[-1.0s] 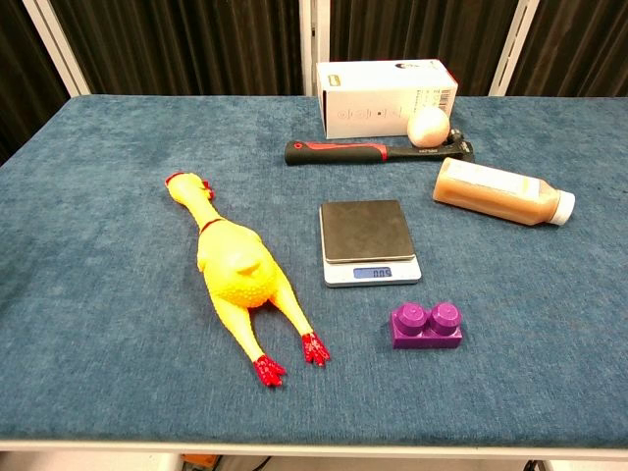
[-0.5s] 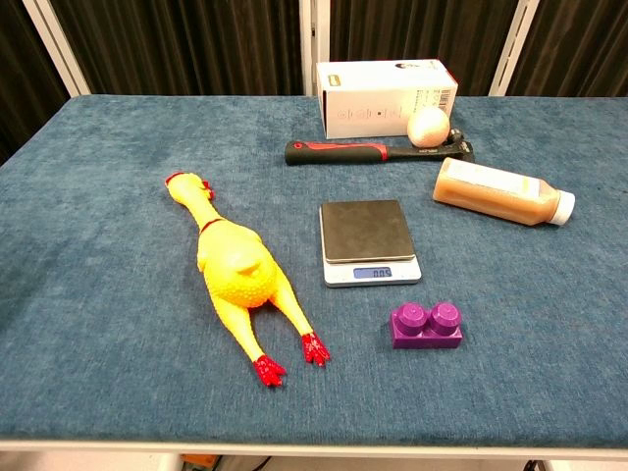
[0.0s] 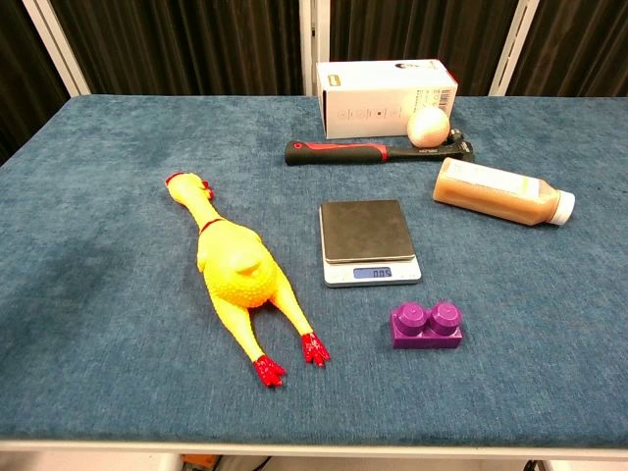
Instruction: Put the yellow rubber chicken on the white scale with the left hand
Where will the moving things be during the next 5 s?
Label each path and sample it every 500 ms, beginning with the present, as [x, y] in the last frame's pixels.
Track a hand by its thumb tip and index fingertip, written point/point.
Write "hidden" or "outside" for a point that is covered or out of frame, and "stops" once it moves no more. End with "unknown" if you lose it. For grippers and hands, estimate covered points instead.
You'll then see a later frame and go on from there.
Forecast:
yellow rubber chicken: [234, 267] [234, 267] [234, 267] [232, 253] [227, 217] [222, 178] [285, 171] [336, 186] [358, 203] [371, 211] [387, 208]
left robot hand: outside [152, 271]/[244, 151] [194, 293]/[288, 192] [210, 292]/[291, 209] [214, 254]/[267, 184] [226, 213]/[253, 148] [296, 204]/[308, 137] [342, 219]/[352, 152] [365, 235]/[377, 170] [379, 242]/[388, 177] [394, 240]/[413, 133]

